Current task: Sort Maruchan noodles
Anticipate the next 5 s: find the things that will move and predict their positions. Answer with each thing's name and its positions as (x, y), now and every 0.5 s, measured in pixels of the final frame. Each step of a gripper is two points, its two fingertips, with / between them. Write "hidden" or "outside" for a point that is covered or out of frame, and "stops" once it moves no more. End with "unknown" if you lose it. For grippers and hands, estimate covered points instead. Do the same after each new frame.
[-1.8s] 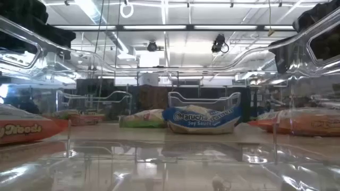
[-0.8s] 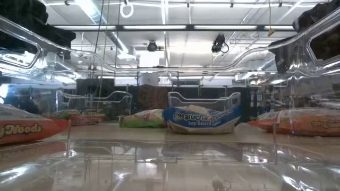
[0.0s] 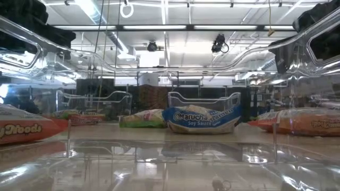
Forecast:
blue Maruchan soy sauce ramen packet: (201, 119) (201, 119) (201, 119) (201, 119) (201, 119) (201, 119) (197, 119) (196, 119) stops
green and pink ramen packet: hidden hidden hidden hidden hidden hidden (219, 119) (219, 119) (219, 119) (219, 119) (211, 102)
robot's left gripper: (76, 37)/(74, 36) (77, 38)/(76, 37) (85, 44)/(84, 43) (85, 44)/(84, 43) (87, 45)/(86, 45) (86, 24)/(85, 22) (87, 14)/(87, 13) (88, 14)/(87, 12) (88, 14)/(87, 12) (88, 13)/(87, 12) outside
robot's right gripper: (270, 47)/(268, 49) (270, 47)/(268, 49) (258, 36)/(257, 38) (232, 46)/(232, 47) (206, 77)/(205, 77) (204, 115)/(204, 113) (228, 90)/(230, 92) (218, 112)/(224, 117) (217, 117)/(219, 120) (214, 117)/(214, 117) (209, 87)/(210, 87)

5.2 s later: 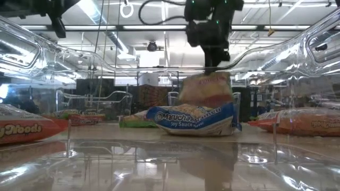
green and pink ramen packet: (206, 92) (206, 54) (216, 78) (224, 98) (225, 103) (226, 108) stops
green and pink ramen packet: hidden hidden hidden hidden hidden hidden hidden hidden hidden (283, 119) (270, 119)
robot's left gripper: outside (85, 4)/(85, 2) (85, 5)/(85, 4) (85, 5)/(85, 3) (84, 0)/outside outside outside outside outside outside outside
robot's right gripper: (208, 73)/(208, 73) (210, 44)/(210, 44) (229, 63)/(229, 63) (228, 84)/(229, 84) (226, 90)/(226, 90) (227, 97)/(229, 97) (224, 84)/(231, 81) (254, 66)/(264, 62) (278, 105)/(289, 100) (276, 121)/(283, 116) (252, 87)/(262, 95)

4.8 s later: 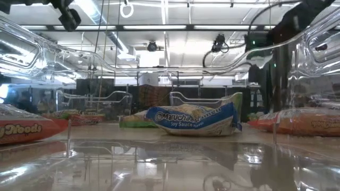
green and pink ramen packet: (274, 119) (264, 118) (263, 118) (261, 114) (226, 87) (213, 88) (217, 105) (217, 109) stops
orange spicy ramen packet: (304, 122) (303, 122) (303, 122) (310, 123) stops
robot's left gripper: outside (99, 0)/outside (103, 8)/(103, 6) (104, 10)/(104, 8) (104, 14)/(104, 12) (107, 4)/(107, 3) outside outside outside outside outside
robot's right gripper: (266, 114)/(276, 115) (257, 87)/(258, 92) (255, 115)/(256, 119) (261, 113)/(261, 113) (218, 62)/(219, 62) (218, 76)/(220, 75) (222, 93)/(225, 93) (223, 91)/(230, 88) (184, 66)/(200, 69) (146, 108)/(167, 114) (158, 118)/(178, 124)

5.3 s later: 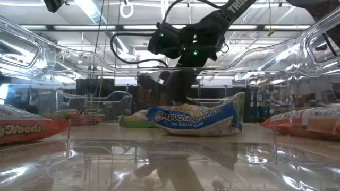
green and pink ramen packet: (149, 119) (159, 94) (187, 72) (184, 96) (176, 104) (172, 106) (175, 106) (186, 109) stops
clear plastic bin: (208, 108) (208, 108) (208, 108) (208, 108) (205, 108) (200, 108) stops
robot's left gripper: outside outside outside (102, 4)/(103, 2) (68, 34)/(69, 33) (42, 43)/(43, 42) (45, 46)/(46, 45) (43, 46)/(43, 45) (48, 65)/(51, 61) (75, 105)/(83, 105) (81, 105)/(88, 108)
robot's right gripper: (153, 121)/(166, 127) (166, 77)/(167, 77) (192, 59)/(192, 59) (183, 90)/(184, 89) (168, 92)/(171, 93) (164, 91)/(170, 94) (175, 94)/(175, 94) (194, 92)/(195, 92) (177, 45)/(185, 48) (212, 12)/(219, 17) (224, 4)/(228, 8)

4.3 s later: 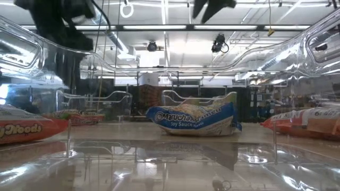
green and pink ramen packet: (74, 118) (73, 118) (73, 118) (83, 112) (134, 86) (178, 68) (187, 84) (178, 92) (173, 96) (169, 99) (169, 99)
robot's left gripper: (74, 90)/(80, 89) (75, 112)/(83, 114) (75, 115)/(80, 120) (68, 116)/(68, 116) (145, 51)/(145, 50) (176, 58)/(176, 58) (186, 62)/(186, 62) (169, 74)/(169, 74) (161, 80)/(162, 80) (172, 67)/(179, 63) (192, 76)/(200, 73)
robot's right gripper: (195, 19)/(204, 24) (221, 4)/(227, 9) (223, 5)/(227, 9) (225, 4)/(228, 8) outside (261, 5)/(262, 12) (264, 15)/(266, 23) (265, 15)/(266, 23) (264, 15)/(266, 23) (264, 15)/(266, 23) (260, 22)/(264, 29)

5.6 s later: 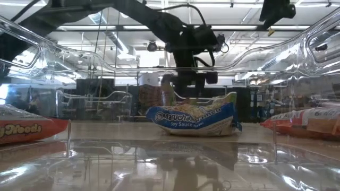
green and pink ramen packet: (186, 109) (184, 109) (183, 98) (185, 106) (185, 106) (186, 107) (186, 107) (190, 108) (193, 109) stops
green and pink ramen packet: (168, 99) (164, 102) (171, 105) (171, 106) (170, 106) (170, 106) (170, 106) (173, 106) stops
robot's left gripper: (188, 97)/(196, 96) (185, 105)/(187, 105) (181, 88)/(182, 88) (189, 74)/(197, 72) (212, 90)/(220, 87) (213, 107)/(221, 105) (216, 110)/(216, 110) (208, 91)/(208, 91) (202, 94)/(207, 94) (199, 32)/(204, 27) (160, 61)/(162, 55)
robot's right gripper: (261, 21)/(264, 29) (258, 20)/(261, 28) (246, 24)/(250, 30) (237, 40)/(242, 44) (259, 36)/(265, 41) (269, 29)/(273, 35) (270, 26)/(275, 33) (263, 27)/(268, 33) (262, 27)/(267, 33) (266, 6)/(264, 16) (269, 12)/(266, 26)

